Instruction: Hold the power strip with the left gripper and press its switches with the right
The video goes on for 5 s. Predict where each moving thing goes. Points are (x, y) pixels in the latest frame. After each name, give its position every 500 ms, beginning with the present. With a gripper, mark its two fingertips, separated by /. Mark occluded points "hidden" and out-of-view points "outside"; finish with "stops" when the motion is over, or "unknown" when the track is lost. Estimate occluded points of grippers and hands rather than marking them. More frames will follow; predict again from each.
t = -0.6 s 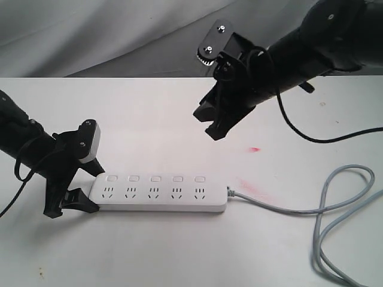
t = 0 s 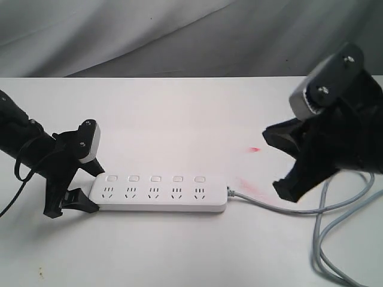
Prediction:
robot's right gripper: (267, 135)/(267, 135) (312, 150)/(312, 150) outside outside outside stops

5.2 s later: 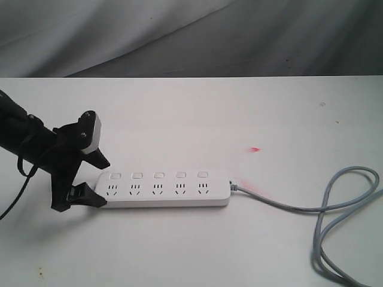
robot's left gripper: (99, 166)/(99, 199) (68, 78)/(81, 101) (47, 65)/(47, 65) outside outside outside outside outside stops

